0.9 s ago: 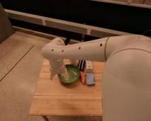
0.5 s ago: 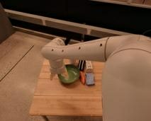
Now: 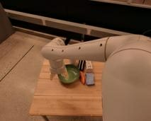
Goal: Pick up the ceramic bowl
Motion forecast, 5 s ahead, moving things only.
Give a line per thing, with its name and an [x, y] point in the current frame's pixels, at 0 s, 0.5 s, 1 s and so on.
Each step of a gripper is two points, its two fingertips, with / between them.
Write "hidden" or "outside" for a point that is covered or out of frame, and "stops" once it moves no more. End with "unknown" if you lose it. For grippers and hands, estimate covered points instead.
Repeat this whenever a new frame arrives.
green ceramic bowl: [69, 74] [69, 74] [69, 74] [69, 74] [69, 74] [69, 74] [69, 74] [69, 74] [69, 74] [67, 76] [63, 80]
robot's right gripper: [53, 80]/[67, 78] [53, 80]/[67, 78] [53, 80]/[67, 78] [56, 72]/[70, 69] [62, 63]/[75, 59] [69, 68]/[82, 65] [75, 73]/[87, 71] [73, 75]/[84, 75] [69, 79]/[80, 78] [70, 79]/[77, 77] [73, 77]/[73, 76]

